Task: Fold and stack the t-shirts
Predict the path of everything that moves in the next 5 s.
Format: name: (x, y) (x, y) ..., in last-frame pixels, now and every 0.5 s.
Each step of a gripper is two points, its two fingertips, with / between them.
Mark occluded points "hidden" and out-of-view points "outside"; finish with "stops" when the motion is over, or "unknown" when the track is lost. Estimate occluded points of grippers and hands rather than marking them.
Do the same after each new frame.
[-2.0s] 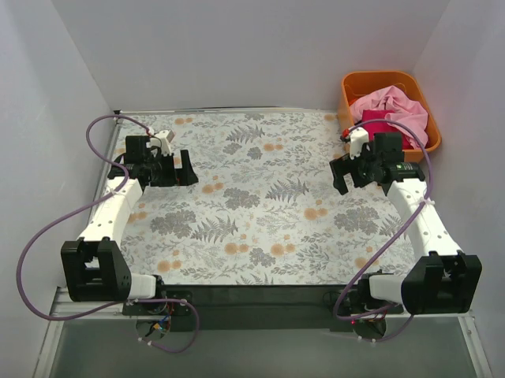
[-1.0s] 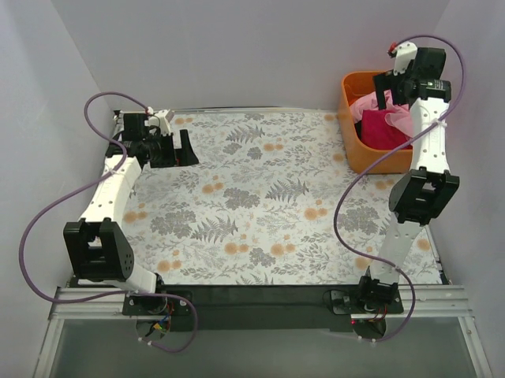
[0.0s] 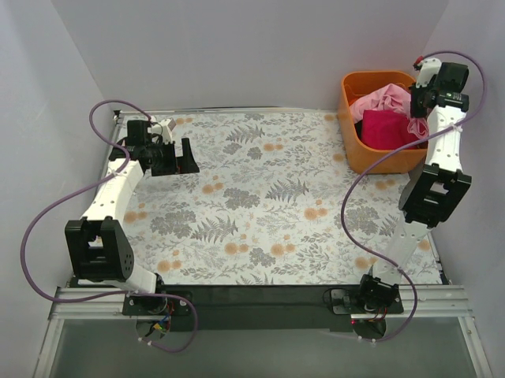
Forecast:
pink t-shirt: (391, 106) (396, 92) (373, 100) (304, 154) (252, 210) (250, 214) (250, 214) (252, 212) (253, 206) (249, 195) (248, 190)
robot's left gripper: (176, 172)/(200, 170) (176, 175)/(200, 172) (177, 173)/(200, 170) (180, 168)/(203, 164) (162, 165)/(185, 162) (215, 233)/(221, 249) (212, 258)/(213, 276) (218, 249)/(219, 251) (182, 173)/(184, 174) (164, 181)/(178, 182) (177, 179)/(190, 185)
robot's right gripper: (413, 111)/(416, 110) (427, 91)/(429, 91) (455, 1)/(458, 0) outside (304, 150)/(312, 143) (317, 199)/(326, 189) (314, 194)/(322, 187) (317, 190)/(318, 189) (331, 183)/(332, 182) (320, 195)/(331, 182) (319, 172)/(326, 163)

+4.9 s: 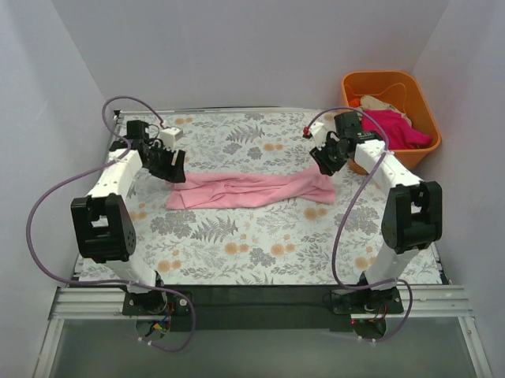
pink t-shirt: (248, 190) (248, 190) (245, 193) (245, 193) (245, 193) (245, 193) (245, 193) (245, 192) (243, 191) (236, 186) (236, 182)
robot's left gripper: (172, 175)/(185, 180) (188, 187)/(191, 188) (181, 164)/(190, 165) (183, 190)/(193, 192) (187, 199)/(194, 200) (182, 197)/(191, 198) (184, 196)/(190, 197) (188, 194)/(189, 194) (183, 149)/(185, 149) (183, 129)/(185, 129) (197, 125)/(199, 125)
robot's right gripper: (321, 173)/(327, 166) (318, 188)/(319, 187) (324, 217)/(329, 207) (319, 196)/(324, 189) (320, 201)/(325, 193) (320, 202)/(325, 195) (320, 203)/(325, 196) (321, 204)/(326, 196) (318, 198)/(326, 188) (313, 205)/(322, 194) (312, 197)/(318, 189)

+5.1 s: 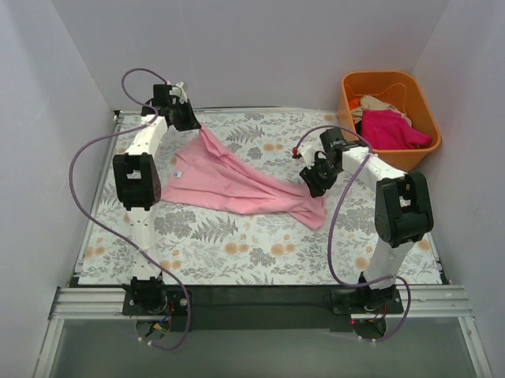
robot's left gripper: (200, 127)/(201, 127) (196, 146)/(206, 145) (196, 157)/(206, 157) (201, 164)/(205, 164) (201, 158)/(203, 158) (182, 168)/(183, 169) (175, 198)/(176, 199) (179, 196)/(181, 197) stops
robot's right gripper: (312, 196)/(318, 188) (312, 196)/(316, 191) (311, 200)/(316, 193) (310, 197)/(317, 189) (305, 189)/(313, 182) (315, 174)/(316, 173) (314, 164)/(324, 156) (302, 172)/(308, 168) (295, 174)/(303, 169) (294, 174)/(298, 171) (295, 176)/(299, 174)

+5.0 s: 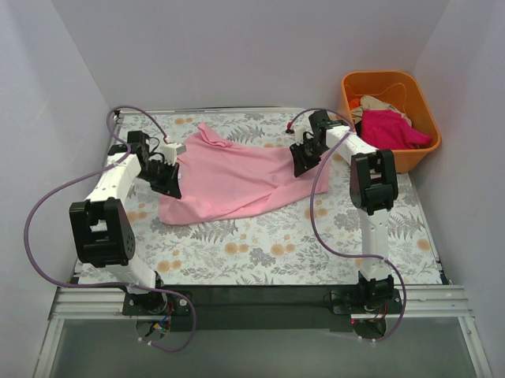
pink t-shirt: (240, 177) (240, 169) (246, 145) (248, 176) (245, 195) (245, 195) (245, 195) (245, 195) (243, 159) (237, 136) (241, 179)
robot's left gripper: (181, 196)/(182, 197) (175, 169)/(177, 169) (151, 120)/(153, 119) (160, 214)/(162, 214) (158, 210)/(159, 210) (158, 210)/(160, 210) (159, 209)/(160, 209) (160, 208)/(162, 209) (146, 128)/(148, 128) (100, 102)/(103, 102) (68, 96)/(72, 96)
robot's right gripper: (295, 176)/(299, 174) (300, 160)/(301, 159) (333, 118)/(334, 117) (329, 243)/(338, 224) (318, 209)/(325, 201) (310, 218)/(317, 213) (305, 216)/(310, 213) (309, 215)/(310, 214) (318, 130)/(319, 129) (375, 101)/(377, 100) (407, 93)/(409, 92)

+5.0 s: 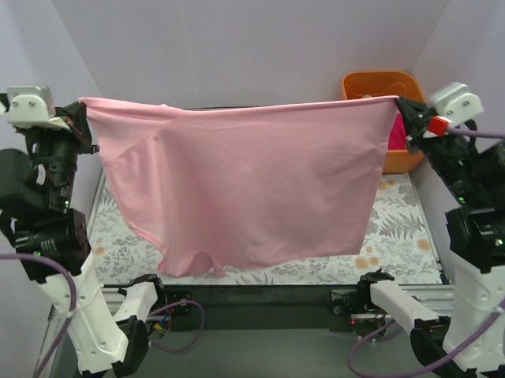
pink t-shirt: (241, 183) (252, 205) (247, 198) (249, 203) (250, 208) (252, 210) (255, 212) (255, 212) (255, 212) (254, 212) (245, 204)
robot's left gripper: (78, 100)/(82, 100) (141, 148)/(143, 148) (155, 144)/(157, 144) (149, 151)/(151, 151) (155, 172)/(157, 172) (169, 205)/(171, 206) (166, 216)/(180, 220) (160, 188)/(175, 188) (166, 189)/(176, 188) (167, 191)/(169, 191) (158, 177)/(160, 177)
robot's right gripper: (396, 94)/(399, 93) (331, 120)/(332, 119) (318, 119)/(319, 118) (320, 120)/(321, 119) (324, 127)/(325, 126) (330, 150)/(330, 149) (328, 163)/(338, 148) (326, 136)/(333, 125) (315, 154)/(321, 143) (317, 153)/(322, 143) (312, 150)/(319, 139)

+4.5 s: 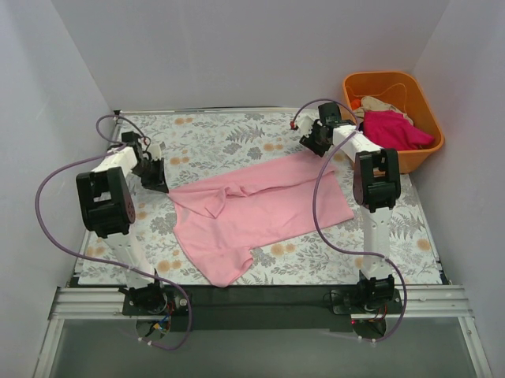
pink t-shirt: (254, 212) (245, 204) (237, 196) (235, 195) (235, 195) (235, 195) (235, 195) (235, 195) (235, 195) (234, 196) (238, 198)
robot's left gripper: (167, 191)/(169, 191) (158, 177)/(160, 177) (150, 150)/(161, 149) (194, 177)/(201, 177) (186, 186)/(192, 187) (182, 181)/(189, 182) (183, 186)/(188, 186) (187, 187)/(189, 187) (183, 205)/(185, 206) (175, 201)/(183, 206) (197, 188)/(205, 190)
robot's right gripper: (317, 153)/(322, 143) (312, 150)/(319, 139) (307, 143)/(318, 130) (303, 160)/(310, 152) (294, 160)/(300, 153) (295, 160)/(300, 154) (295, 160)/(301, 154) (296, 162)/(301, 156) (301, 164)/(306, 159) stops

